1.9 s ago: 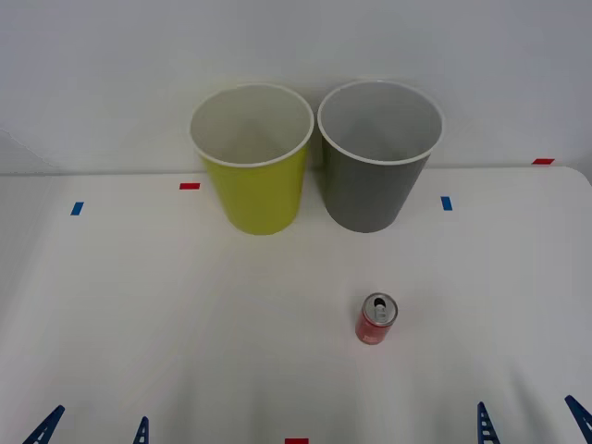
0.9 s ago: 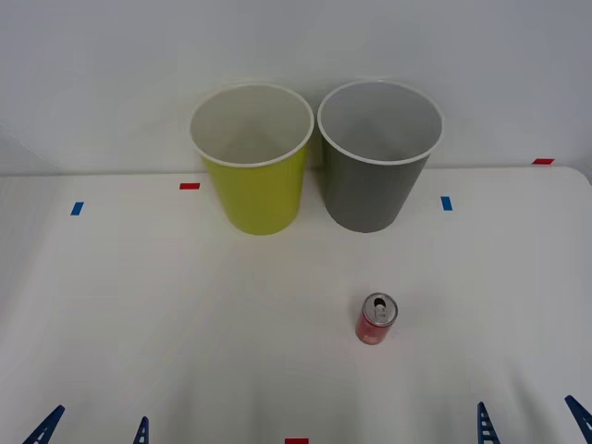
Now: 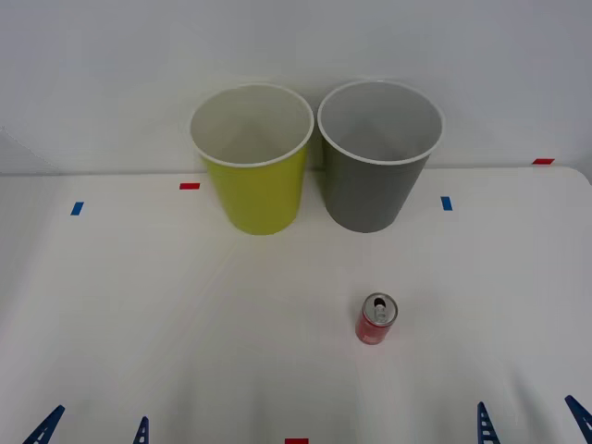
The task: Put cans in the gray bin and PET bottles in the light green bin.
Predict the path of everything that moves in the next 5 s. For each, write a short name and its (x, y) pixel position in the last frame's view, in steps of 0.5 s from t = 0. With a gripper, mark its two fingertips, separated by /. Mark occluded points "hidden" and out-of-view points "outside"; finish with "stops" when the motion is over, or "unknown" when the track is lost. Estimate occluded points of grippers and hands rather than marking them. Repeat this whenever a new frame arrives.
robot's right gripper: (481, 408)/(562, 401) (481, 408)/(562, 401) (481, 408)/(562, 401) (481, 408)/(562, 401) (481, 408)/(562, 401) (477, 420)/(558, 412) (424, 429)/(500, 412) (387, 390)/(457, 376) (362, 364)/(430, 353) (354, 337)/(418, 326) (340, 322)/(401, 310)

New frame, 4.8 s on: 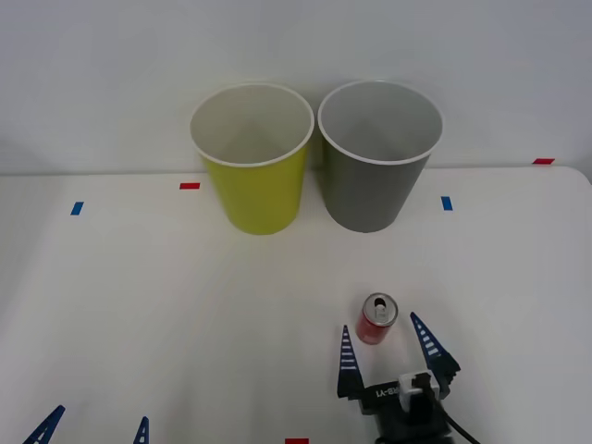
red soda can: (376, 319) (378, 319) (380, 318) (388, 314) (408, 287) (426, 253) (441, 192) (436, 120) (428, 67) (412, 54) (398, 75)
robot's right gripper: (344, 329)/(406, 317) (341, 314)/(400, 303) (358, 306)/(387, 300) (374, 301)/(377, 300) (397, 271)/(401, 270) (410, 239)/(414, 238) (428, 171)/(433, 170) (416, 101)/(421, 100) (414, 37)/(419, 36) (394, 37)/(398, 36) (388, 38)/(393, 36)

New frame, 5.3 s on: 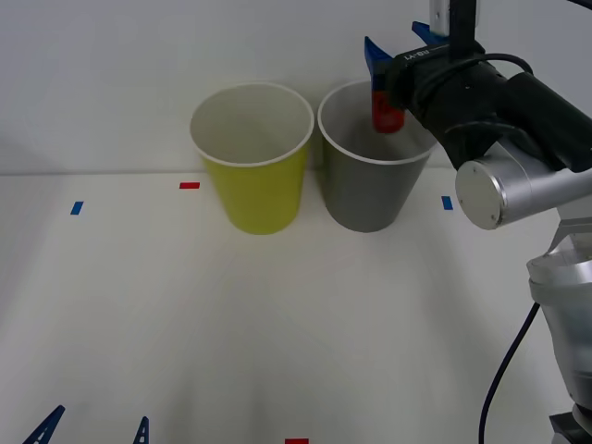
robot's right gripper: (365, 40)/(406, 27) (356, 6)/outside (399, 72)/(466, 54) (409, 177)/(472, 159) (413, 220)/(476, 202) (421, 290)/(481, 278) (443, 333)/(506, 324) (453, 367)/(524, 364) (452, 388)/(526, 386) stops

